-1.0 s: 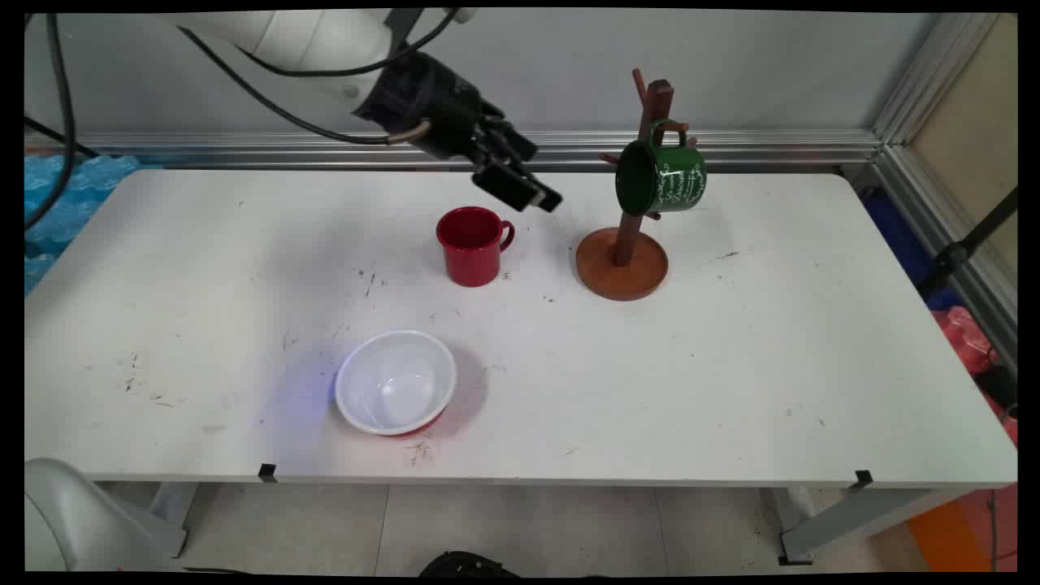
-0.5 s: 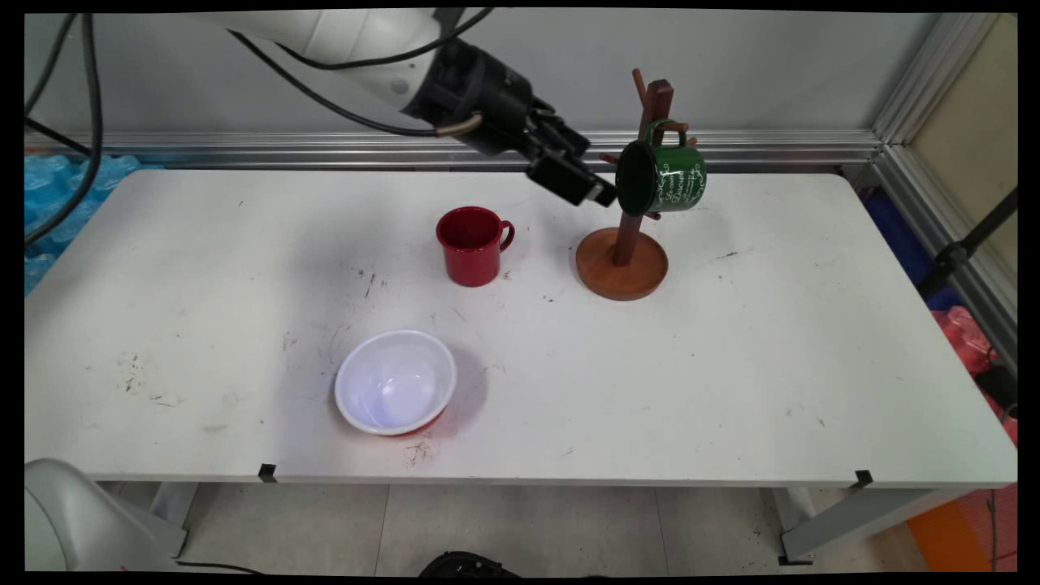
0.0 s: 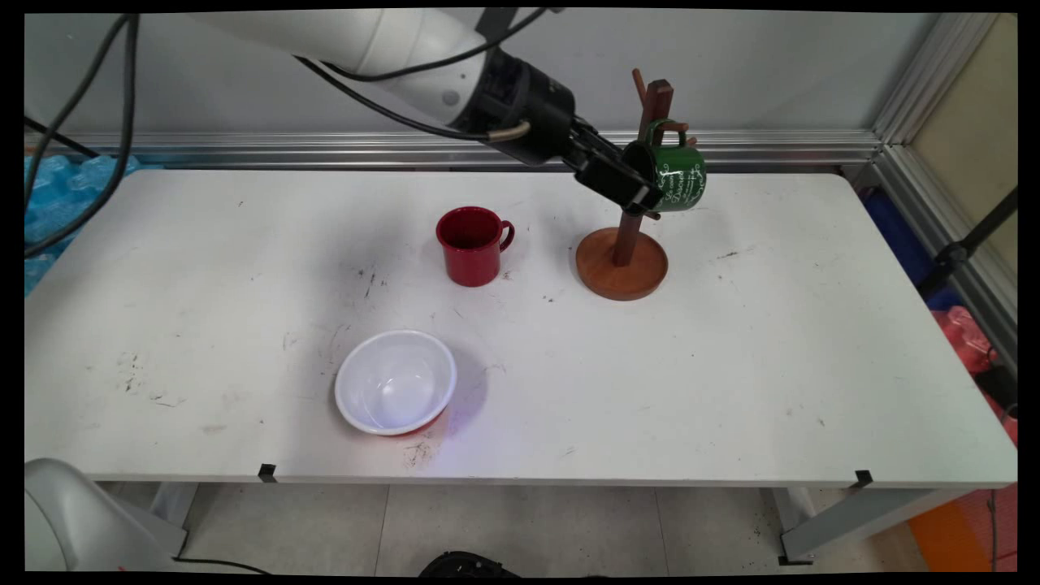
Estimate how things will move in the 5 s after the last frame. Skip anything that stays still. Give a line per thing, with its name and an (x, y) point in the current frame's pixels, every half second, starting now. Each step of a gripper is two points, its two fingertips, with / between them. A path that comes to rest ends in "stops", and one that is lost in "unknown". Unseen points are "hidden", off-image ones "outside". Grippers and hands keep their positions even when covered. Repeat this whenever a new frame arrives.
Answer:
green mug: (661, 174) (661, 174) (661, 174) (661, 174) (665, 175) (680, 172) (684, 169) (681, 174) (683, 175) (689, 171) (695, 167)
black robot gripper: (655, 200)/(629, 158) (682, 202)/(654, 160) (699, 204)/(671, 162) (708, 203)/(681, 164) (703, 196)/(686, 173) (691, 188)/(685, 178) (691, 183)/(685, 176) (690, 184)/(684, 178) (691, 183)/(685, 176) (696, 178)/(689, 172) (701, 173)/(693, 167)

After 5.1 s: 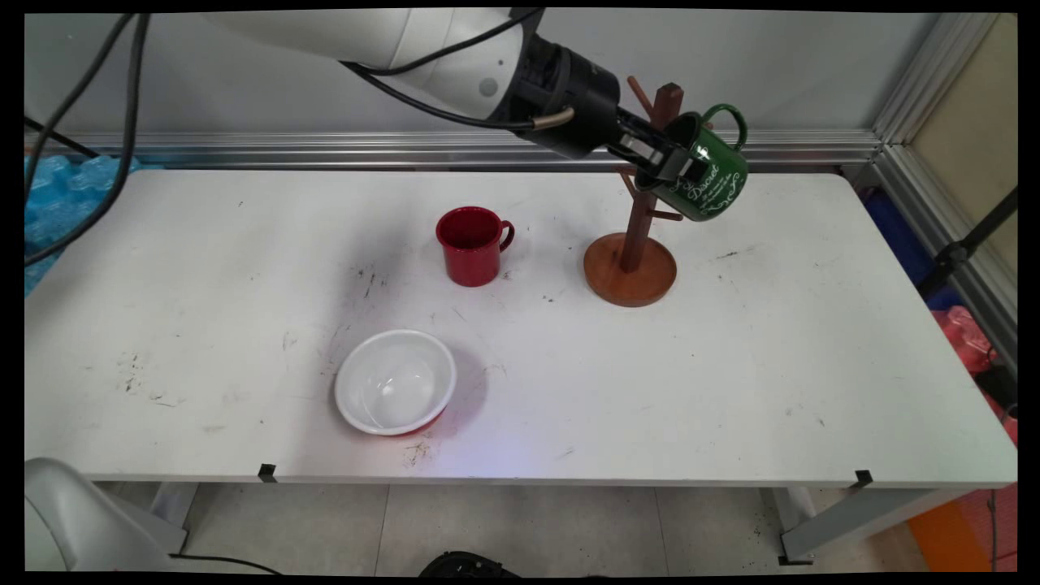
green mug: (697, 166) (671, 176) (635, 197) (613, 221) (592, 245) (575, 270) (556, 292) (537, 308) (527, 318) (522, 326) (522, 331)
black robot gripper: (702, 172)/(694, 166) (669, 187)/(663, 178) (632, 213)/(630, 201) (609, 240)/(608, 229) (589, 267)/(589, 257) (573, 292)/(573, 283) (556, 316)/(555, 306) (538, 334)/(536, 324) (524, 344)/(524, 335) (518, 352)/(518, 342) (520, 357)/(520, 348)

